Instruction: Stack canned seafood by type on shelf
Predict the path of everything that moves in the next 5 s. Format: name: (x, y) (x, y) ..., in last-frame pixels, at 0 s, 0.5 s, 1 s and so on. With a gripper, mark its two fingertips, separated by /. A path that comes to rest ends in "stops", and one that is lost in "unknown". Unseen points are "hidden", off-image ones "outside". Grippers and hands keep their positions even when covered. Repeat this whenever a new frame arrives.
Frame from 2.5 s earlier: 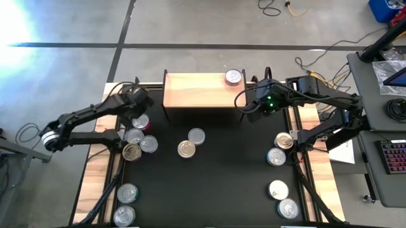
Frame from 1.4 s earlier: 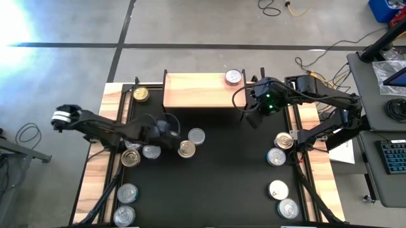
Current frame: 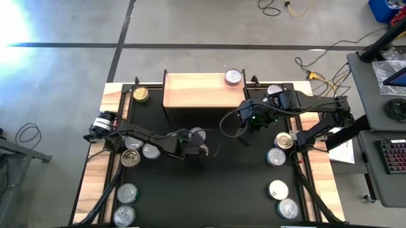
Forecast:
pink can with silver lid: hidden hidden (177, 139) (176, 139) (176, 144) (178, 167) (178, 180) (178, 180) (186, 176) (194, 173) (199, 170)
left gripper: (195, 141)/(190, 158) (190, 137)/(184, 154) (186, 134)/(179, 151) (183, 132)/(178, 149) (183, 137)/(178, 155) (184, 160)/(176, 177) (182, 171)/(177, 190) (181, 170)/(177, 190) (186, 168)/(182, 186) (190, 166)/(186, 183) (189, 163)/(190, 180)
right gripper: (239, 130)/(240, 118) (236, 140)/(239, 125) (233, 150)/(239, 132) (233, 172)/(240, 152) (234, 182)/(242, 161) (228, 184)/(229, 165) (204, 182)/(209, 163) (204, 185)/(207, 165) (215, 183)/(217, 164) (226, 181)/(228, 163) (230, 181)/(233, 163)

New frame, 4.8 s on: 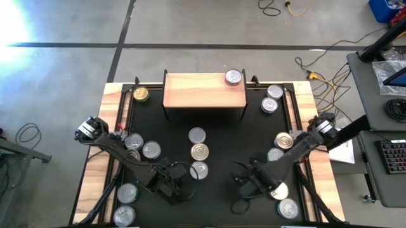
pink can with silver lid: (199, 170) (199, 170) (199, 170) (198, 170) (197, 169) (196, 169) (196, 167) (196, 161) (199, 160) (214, 142) (234, 102)
can with pale gold pull-tab lid: (200, 152) (200, 152) (200, 152) (200, 152) (200, 151) (200, 151) (198, 148) (195, 140) stops
can with plain gray lid: (197, 136) (197, 136) (197, 136) (197, 136) (197, 136) (197, 135) (197, 132) (196, 125) stops
left gripper: (193, 165)/(189, 181) (184, 159)/(190, 179) (175, 154)/(192, 177) (181, 155)/(192, 177) (186, 156)/(192, 177) (191, 157)/(193, 177) (193, 155)/(194, 175) (194, 152)/(193, 169) (182, 145)/(181, 158) (185, 129)/(182, 140) (198, 120)/(196, 128)
right gripper: (232, 180)/(234, 162) (227, 183)/(231, 165) (223, 187)/(228, 168) (213, 184)/(218, 165) (203, 181)/(209, 162) (195, 179)/(201, 159) (194, 176)/(200, 158) (192, 171)/(199, 153) (196, 169)/(201, 151) (211, 151)/(216, 132) (232, 111)/(234, 93)

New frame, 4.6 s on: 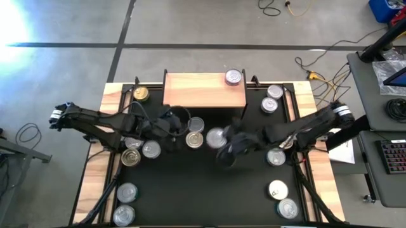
pink can with silver lid: (216, 138) (237, 93) (235, 78) (233, 75) (233, 73) (233, 72) (232, 73) (232, 74) (233, 75) (230, 73) (229, 73)
left gripper: (186, 126)/(182, 136) (201, 117)/(198, 125) (206, 89)/(206, 96) (210, 72)/(212, 77) (214, 68)/(215, 74) (228, 61)/(229, 68) (233, 61)/(231, 69) (233, 67)/(228, 75) (232, 70)/(227, 79) (229, 68)/(225, 76) (229, 62)/(227, 70)
right gripper: (214, 147)/(219, 129) (235, 103)/(237, 85) (231, 86)/(236, 69) (228, 82)/(235, 67) (228, 80)/(235, 65) (229, 80)/(236, 64) (228, 81)/(235, 65) (228, 81)/(235, 66) (228, 82)/(235, 67) (229, 81)/(237, 66) (231, 80)/(239, 65)

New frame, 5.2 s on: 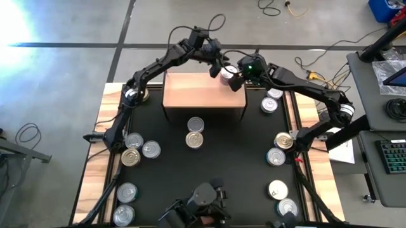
left gripper: (230, 59)/(228, 65) (224, 56)/(224, 62) (216, 49)/(217, 55) (211, 54)/(211, 60) (211, 90)/(208, 95) (200, 117)/(194, 122) (182, 137)/(176, 142) (174, 149)/(168, 155) (180, 143)/(176, 150) (186, 136)/(183, 146) (188, 133)/(186, 145)
right gripper: (230, 80)/(238, 65) (226, 77)/(234, 63) (228, 76)/(236, 63) (234, 74)/(239, 61) (233, 89)/(236, 81) (227, 115)/(230, 104) (214, 138)/(217, 124) (209, 156)/(212, 140) (200, 153)/(205, 135) (195, 149)/(200, 131) (193, 148)/(198, 130)

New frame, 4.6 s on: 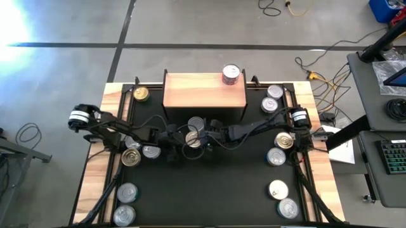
can with pale gold pull-tab lid: (195, 140) (195, 139) (196, 140) (197, 142) (199, 144) (212, 112) (215, 99) stops
left gripper: (187, 135)/(185, 146) (189, 132)/(187, 145) (189, 132)/(187, 144) (190, 132)/(188, 142) (190, 132)/(188, 141) (187, 128)/(186, 135) (186, 118)/(184, 124) (190, 106)/(189, 111) (201, 94)/(199, 100) (213, 91)/(208, 100) (216, 90)/(209, 98)
right gripper: (194, 148)/(199, 130) (193, 148)/(198, 130) (193, 149)/(198, 131) (195, 151)/(200, 133) (197, 153)/(201, 135) (209, 121)/(215, 104) (212, 108)/(218, 92) (212, 104)/(218, 89) stops

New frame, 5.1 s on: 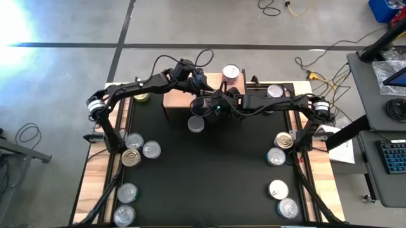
can with pale gold pull-tab lid: (216, 96) (214, 96) (212, 98) hidden hidden hidden (217, 80) (218, 78) stops
left gripper: (216, 89)/(209, 98) (215, 91)/(207, 100) (211, 91)/(204, 100) (195, 90)/(191, 99) (176, 88)/(176, 98) (165, 88)/(167, 98) (164, 90)/(167, 99) (165, 91)/(167, 100) (169, 99)/(171, 108) (170, 116)/(171, 126) (171, 134)/(171, 144)
right gripper: (212, 104)/(218, 89) (211, 104)/(217, 88) (209, 106)/(214, 90) (208, 102)/(213, 86) (207, 97)/(213, 80) (209, 91)/(215, 75) (213, 87)/(220, 71) (213, 85)/(220, 70) (213, 88)/(220, 73) (210, 107)/(215, 93) (207, 125)/(210, 112)

